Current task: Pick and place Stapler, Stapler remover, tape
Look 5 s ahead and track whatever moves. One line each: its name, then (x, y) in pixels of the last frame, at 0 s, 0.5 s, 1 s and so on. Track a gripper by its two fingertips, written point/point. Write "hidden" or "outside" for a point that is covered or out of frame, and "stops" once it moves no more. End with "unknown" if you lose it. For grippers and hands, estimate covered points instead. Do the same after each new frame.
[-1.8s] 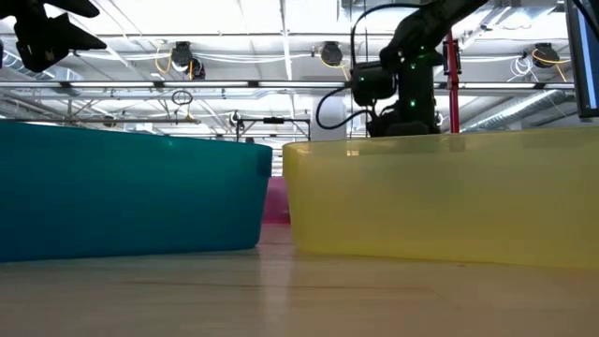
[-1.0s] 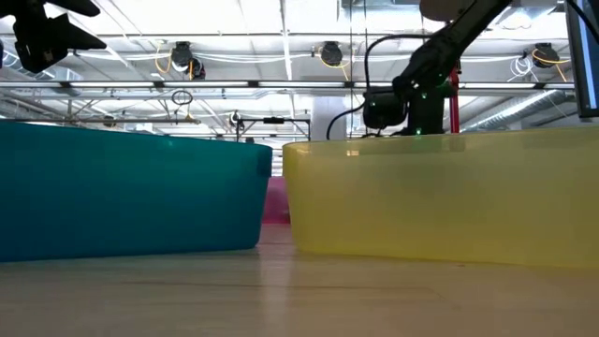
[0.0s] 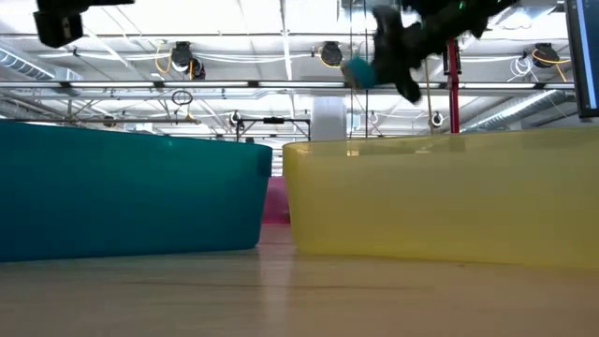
teal tape roll: (359, 74) (325, 41) (290, 8) (283, 7) (283, 10) hidden hidden hidden hidden hidden hidden
robot's left gripper: outside outside outside outside outside (221, 50)/(222, 45) (140, 171)/(144, 167) (115, 203)/(122, 199) (125, 200)/(145, 187) (186, 125)/(199, 115) (169, 150)/(175, 150)
robot's right gripper: (354, 67)/(356, 70) outside outside/(282, 1) (282, 6)/(282, 12) (282, 10)/(283, 17) (309, 16)/(309, 35) (302, 24)/(303, 41) stops

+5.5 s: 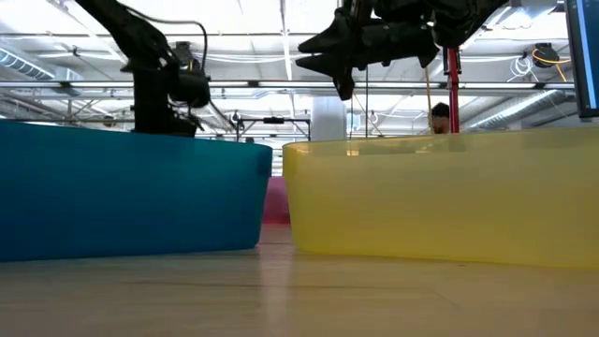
red tape roll: hidden hidden hidden hidden (154, 115) (177, 95) hidden hidden hidden hidden hidden
robot's left gripper: (153, 185)/(157, 186) (160, 201)/(165, 203) (155, 221)/(162, 224) (162, 198)/(163, 198) (168, 122)/(170, 120) (197, 92)/(200, 88) (210, 170)/(215, 167) (216, 193)/(222, 190) (204, 196)/(225, 185) (231, 110)/(246, 90) (234, 63)/(247, 39)
robot's right gripper: (304, 38)/(304, 49) (303, 37)/(303, 48) (303, 41)/(303, 51) (333, 33)/(333, 42) (407, 36)/(405, 47) (443, 53)/(440, 64) (446, 57)/(442, 68) (446, 57)/(442, 68) (449, 52)/(445, 65) outside outside

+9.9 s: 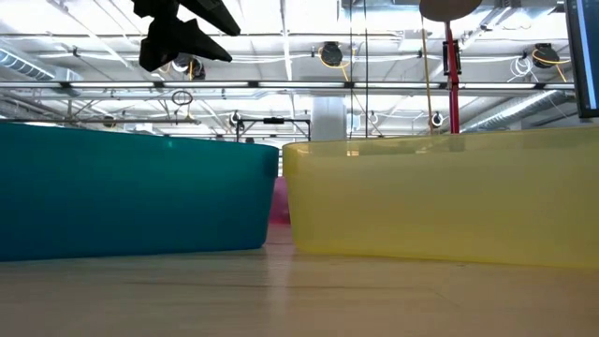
yellow tape roll: hidden hidden hidden hidden hidden hidden hidden (210, 42) (119, 113) hidden hidden
robot's left gripper: (233, 57)/(241, 35) (233, 57)/(241, 34) (234, 54)/(243, 31) outside outside outside outside (253, 12)/(254, 3) (118, 140)/(120, 135) (85, 206)/(88, 201) (76, 210)/(82, 194)

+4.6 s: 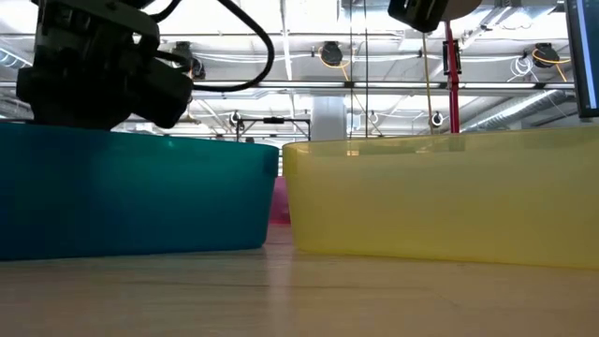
robot's left gripper: (80, 210)/(84, 202) (77, 204)/(85, 187) (199, 59)/(205, 28) outside outside outside outside outside outside stops

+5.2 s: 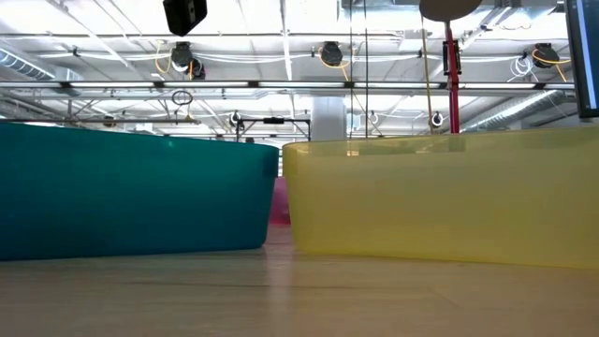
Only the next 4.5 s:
orange tape roll: hidden hidden hidden hidden hidden hidden (363, 0) (351, 1) (306, 12) (243, 72)
robot's left gripper: outside outside outside outside outside outside outside outside outside (236, 30)/(236, 19)

